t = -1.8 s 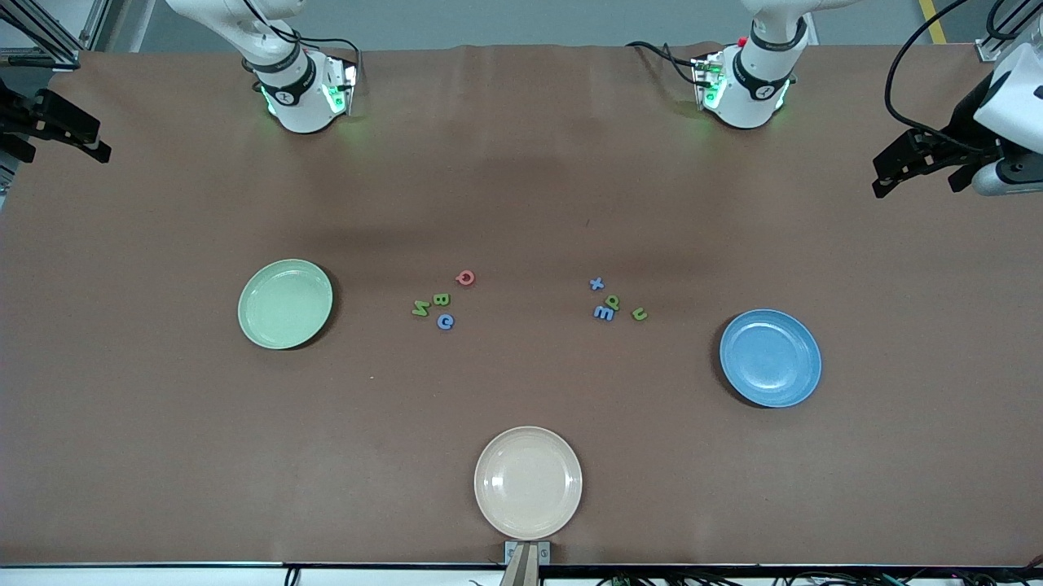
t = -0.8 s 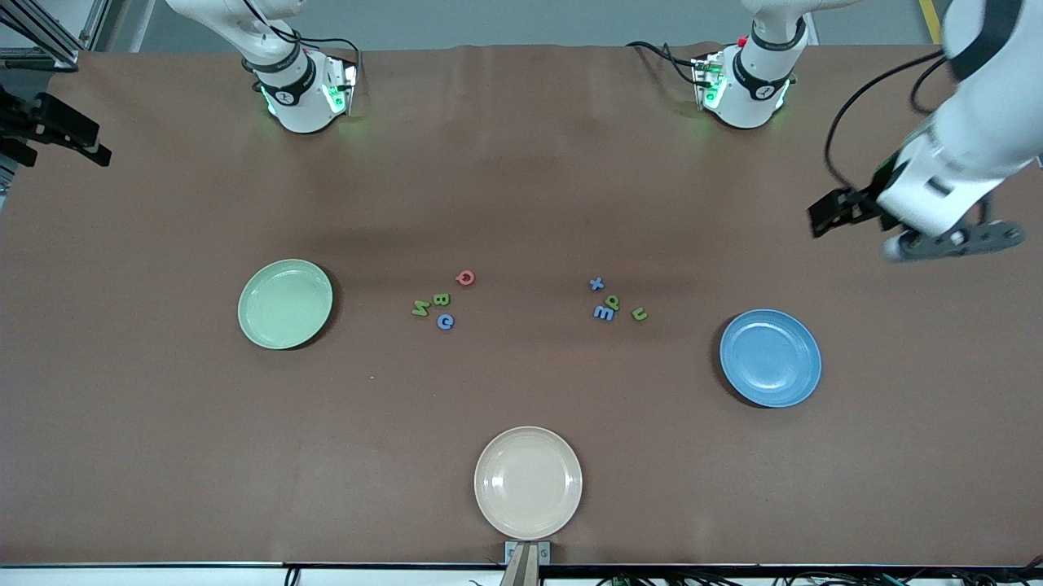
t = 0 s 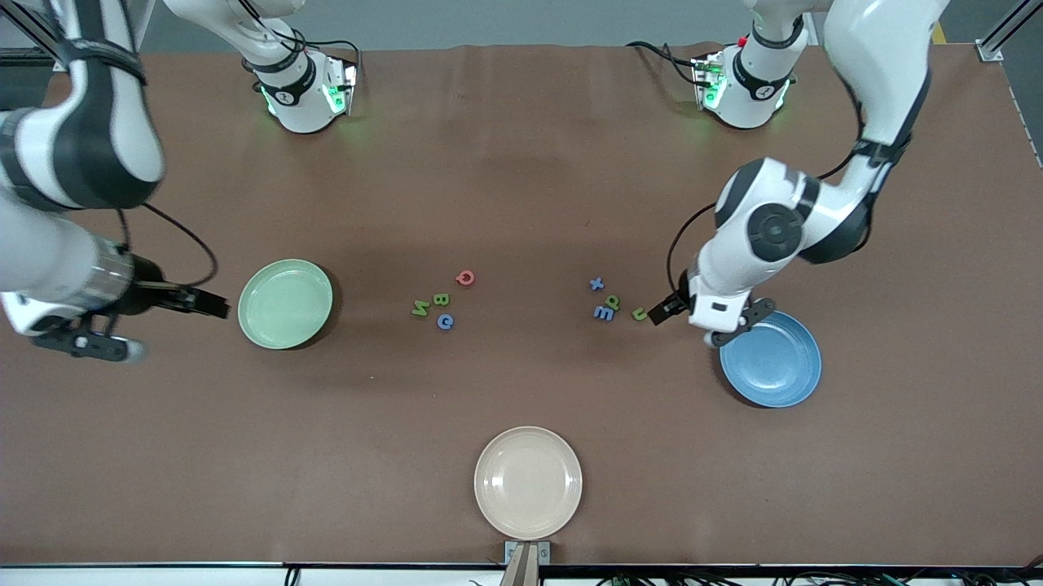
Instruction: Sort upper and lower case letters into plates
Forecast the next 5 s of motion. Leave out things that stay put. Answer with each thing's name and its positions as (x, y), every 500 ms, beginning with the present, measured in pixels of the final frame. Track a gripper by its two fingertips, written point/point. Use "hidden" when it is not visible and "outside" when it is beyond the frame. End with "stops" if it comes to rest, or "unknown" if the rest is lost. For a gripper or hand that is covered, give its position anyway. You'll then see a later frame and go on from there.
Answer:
green letter N: (420, 308) (420, 308) (420, 308) (420, 308) (420, 308) (420, 308) (420, 308) (418, 308) (382, 312) hidden hidden
green letter u: (639, 314) hidden hidden hidden hidden hidden (769, 347) stops
robot's left gripper: (659, 318)/(695, 294) (636, 327)/(662, 305) (633, 328)/(652, 309) (636, 323)/(644, 315) (701, 354)/(710, 346) (773, 356)/(781, 348) (769, 359)/(782, 346) (742, 351)/(773, 320) (651, 324)/(679, 292) (585, 318)/(601, 285) (583, 321)/(592, 290)
robot's right gripper: (171, 302)/(223, 311) (301, 324)/(346, 331) (353, 320)/(394, 329) (382, 316)/(420, 325) (393, 310)/(431, 319) (398, 306)/(435, 315) (404, 306)/(433, 313) (412, 308)/(427, 312) (389, 313)/(404, 317) (293, 313)/(309, 314) (268, 303)/(283, 302)

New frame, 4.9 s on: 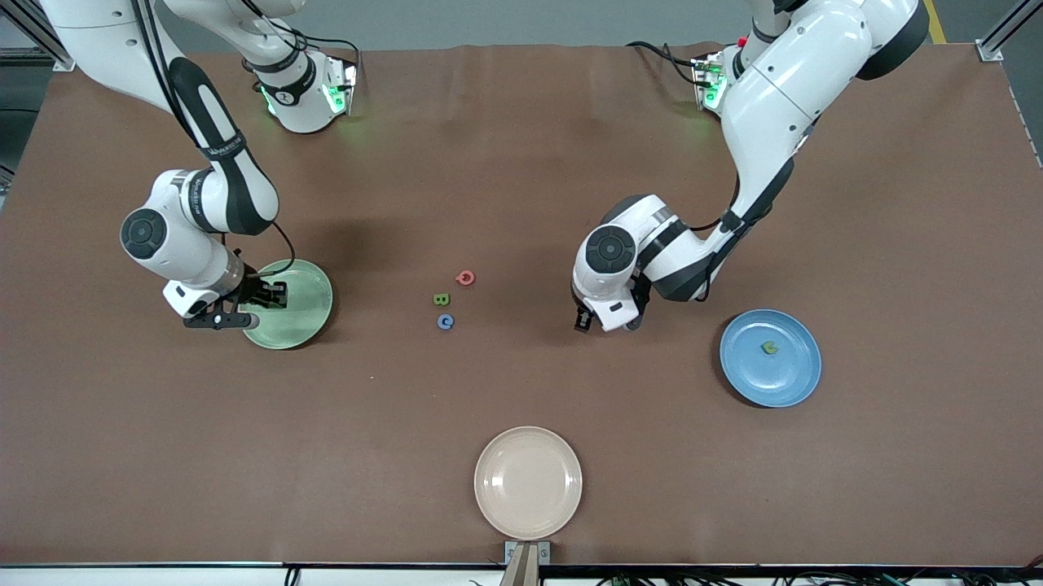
robot's left gripper: (582, 321)/(591, 289) (593, 329)/(600, 300) (592, 331)/(598, 303) (591, 332)/(597, 304) (592, 332)/(598, 304) (593, 331)/(599, 303) (593, 331)/(598, 306) (595, 329)/(598, 313) (596, 328)/(598, 316) (597, 330)/(600, 318) (647, 363)/(651, 350)
robot's right gripper: (269, 305)/(283, 304) (266, 296)/(289, 295) (269, 301)/(309, 303) (343, 307)/(383, 316) (401, 311)/(439, 325) (427, 310)/(460, 322) (435, 307)/(464, 318) (430, 314)/(459, 323) (434, 316)/(455, 323) (423, 325)/(437, 329) (349, 325)/(364, 328)

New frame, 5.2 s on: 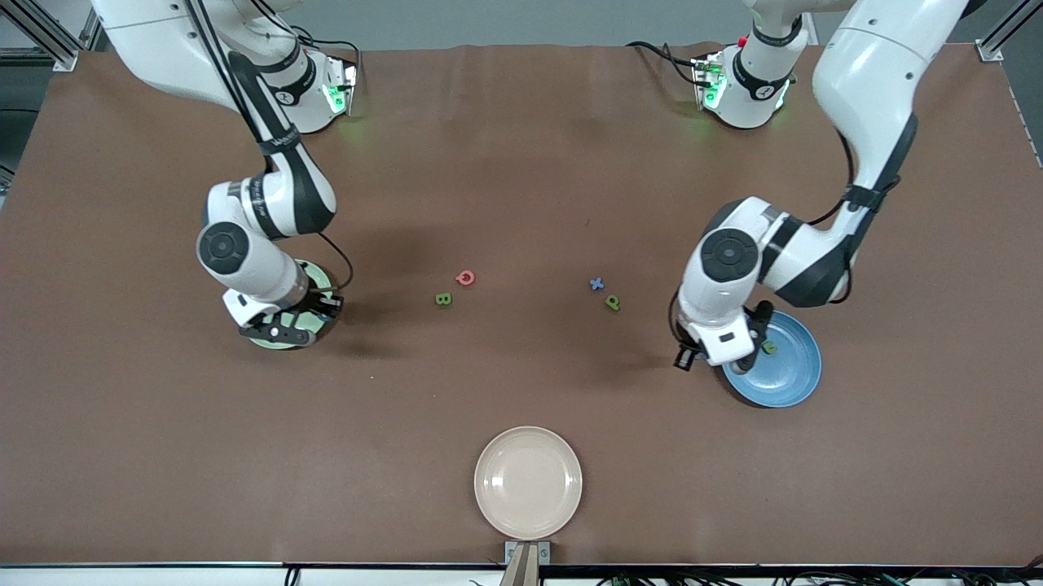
robot's left gripper: (684, 360)/(689, 347) (747, 344)/(753, 332) (765, 340)/(771, 328) (764, 344)/(770, 333) (768, 346)/(775, 335) (766, 349)/(772, 339) (762, 351)/(771, 337) (757, 364)/(779, 330) (706, 348)/(727, 313) (636, 321)/(656, 291) (609, 312)/(626, 287)
robot's right gripper: (319, 312)/(333, 314) (302, 295)/(317, 297) (303, 292)/(319, 294) (288, 291)/(329, 296) (354, 290)/(395, 300) (403, 296)/(441, 307) (420, 292)/(459, 299) (428, 292)/(465, 293) stops

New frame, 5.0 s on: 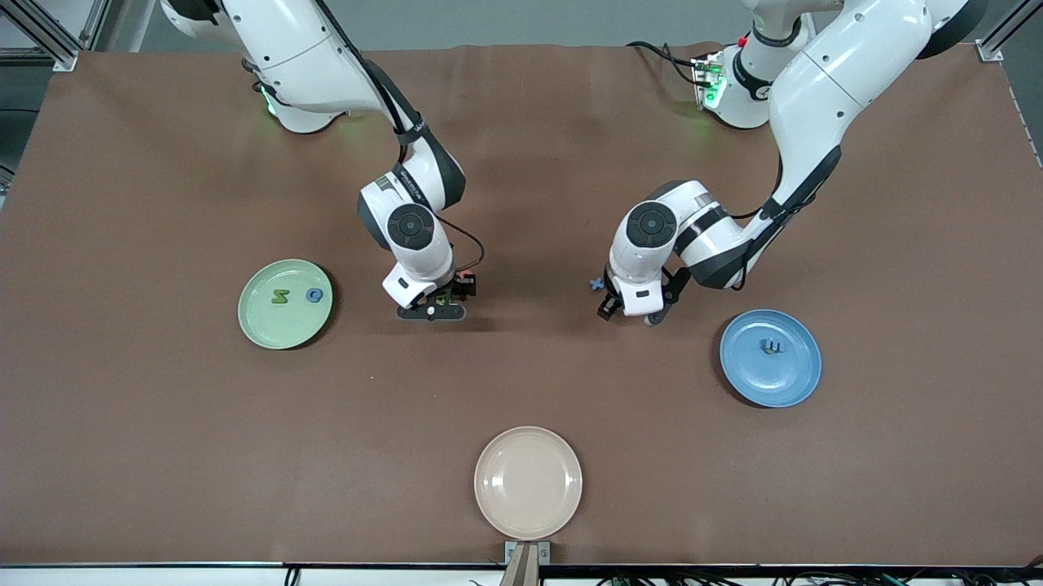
green letter B: (443, 300) (440, 300) hidden hidden hidden hidden (298, 308) stops
robot's left gripper: (609, 312)/(626, 287) (607, 312)/(621, 291) (606, 310)/(614, 298) (633, 334)/(639, 324) (733, 356)/(738, 344) (767, 343)/(773, 332) (772, 343)/(778, 332) (777, 345)/(783, 335) (773, 346)/(778, 336) (768, 355)/(783, 328) (735, 359)/(754, 323)
robot's right gripper: (433, 297)/(463, 297) (437, 298)/(452, 298) (415, 308)/(431, 308) (310, 315)/(327, 313) (274, 310)/(289, 306) (286, 310)/(302, 306) (287, 307)/(325, 303) (375, 276)/(415, 283) (419, 256)/(458, 269) (442, 262)/(478, 274) (455, 269)/(482, 280)

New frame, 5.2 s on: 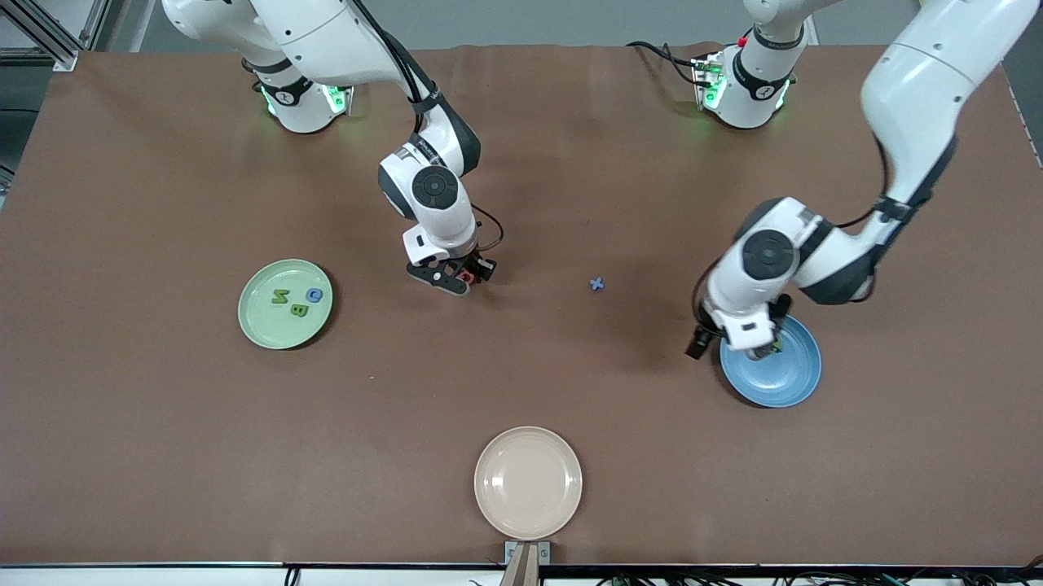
red letter Q: (466, 278) (466, 278) (465, 279) (463, 280) (460, 281) (421, 290) (342, 291) (298, 285) stops
robot's left gripper: (696, 350)/(714, 313) (629, 318)/(647, 287) (600, 306)/(616, 281) (590, 301)/(606, 279) (589, 298)/(604, 279) (591, 295)/(601, 283) (591, 294)/(599, 284) (625, 327)/(633, 316) (687, 356)/(695, 345) (761, 362)/(770, 351) (771, 347)/(780, 337)
robot's right gripper: (460, 270)/(481, 278) (460, 271)/(480, 279) (457, 273)/(478, 281) (458, 275)/(474, 282) (458, 277)/(472, 282) (417, 286)/(432, 291) (335, 285)/(351, 287) (294, 283)/(310, 284) (283, 284)/(298, 284) (287, 283)/(302, 283) (277, 282)/(311, 283)

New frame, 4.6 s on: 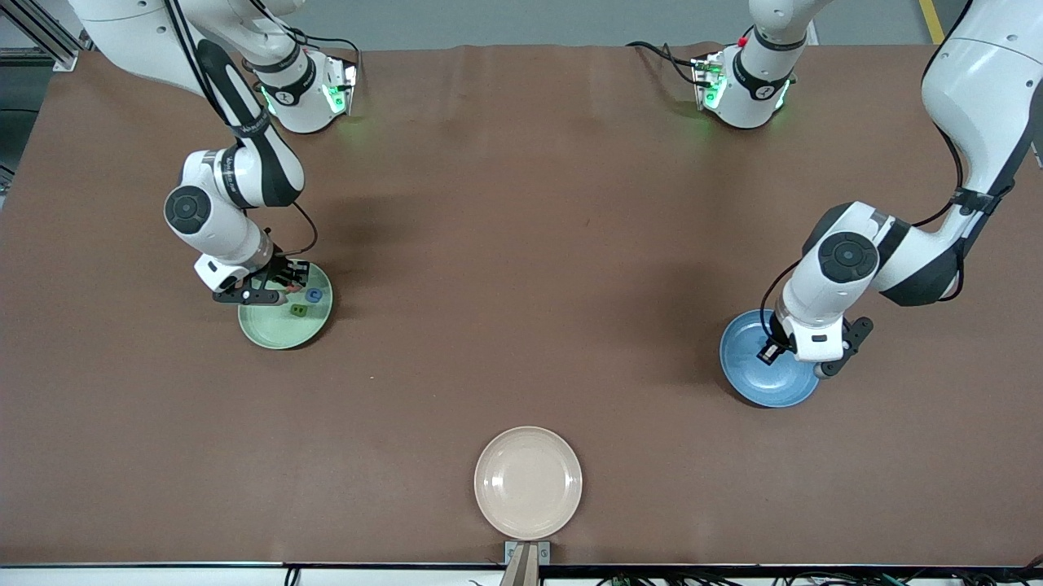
robot's left gripper: (768, 359)/(777, 347) (770, 346)/(779, 336) (773, 346)/(782, 335) (774, 345)/(783, 334) (769, 356)/(794, 326) (775, 365)/(810, 334) (800, 369)/(852, 349) (824, 356)/(883, 345) (843, 336)/(907, 332) (843, 321)/(910, 320) (823, 291)/(890, 290)
robot's right gripper: (288, 283)/(303, 283) (274, 284)/(313, 284) (229, 291)/(275, 290) (131, 288)/(185, 288) (75, 288)/(136, 289) (60, 281)/(124, 282) (67, 259)/(131, 259) (62, 235)/(129, 233) (56, 217)/(124, 215) (37, 186)/(108, 184) (37, 167)/(108, 164)

